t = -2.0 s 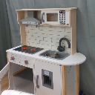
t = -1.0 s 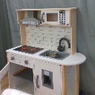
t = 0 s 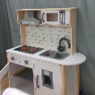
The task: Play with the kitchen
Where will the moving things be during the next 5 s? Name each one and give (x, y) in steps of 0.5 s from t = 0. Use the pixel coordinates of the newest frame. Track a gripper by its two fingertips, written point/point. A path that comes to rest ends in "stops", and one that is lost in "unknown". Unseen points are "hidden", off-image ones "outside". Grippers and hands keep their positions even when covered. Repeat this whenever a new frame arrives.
white oven door with window: (3, 82) (3, 82) (3, 82) (3, 82) (3, 82) (3, 82) (3, 82) (6, 83) (9, 83) (12, 83) (15, 83)
white robot gripper: outside outside outside outside outside outside outside outside outside (11, 74)/(13, 84) (15, 73)/(16, 83)

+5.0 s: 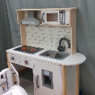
white oven door with window: (15, 83) (17, 83) (20, 82) (21, 80) stops
white robot gripper: (15, 73)/(16, 83) (18, 72)/(19, 82) (22, 70)/(23, 80) (24, 68)/(25, 79) (22, 68)/(24, 79) (18, 68)/(21, 79) (14, 69)/(17, 80) (12, 67)/(15, 77) (10, 65)/(14, 75) (10, 63)/(13, 73) (9, 63)/(13, 72)

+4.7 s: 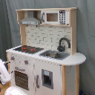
white robot gripper: (10, 62)/(13, 72) (8, 63)/(13, 72) (7, 64)/(13, 71) (7, 64)/(13, 70) (9, 62)/(16, 68) (12, 62)/(18, 67) (14, 61)/(20, 65) (16, 61)/(23, 64) (19, 61)/(26, 64) (22, 61)/(28, 64) (22, 61)/(29, 64)

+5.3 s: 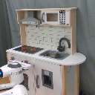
white robot gripper: (23, 61)/(30, 64) (22, 61)/(29, 63) (23, 61)/(29, 62) (23, 61)/(28, 62) (24, 61)/(28, 62) (25, 60)/(28, 63) (25, 60)/(28, 63) (25, 60)/(28, 63) (25, 60)/(27, 64) stops

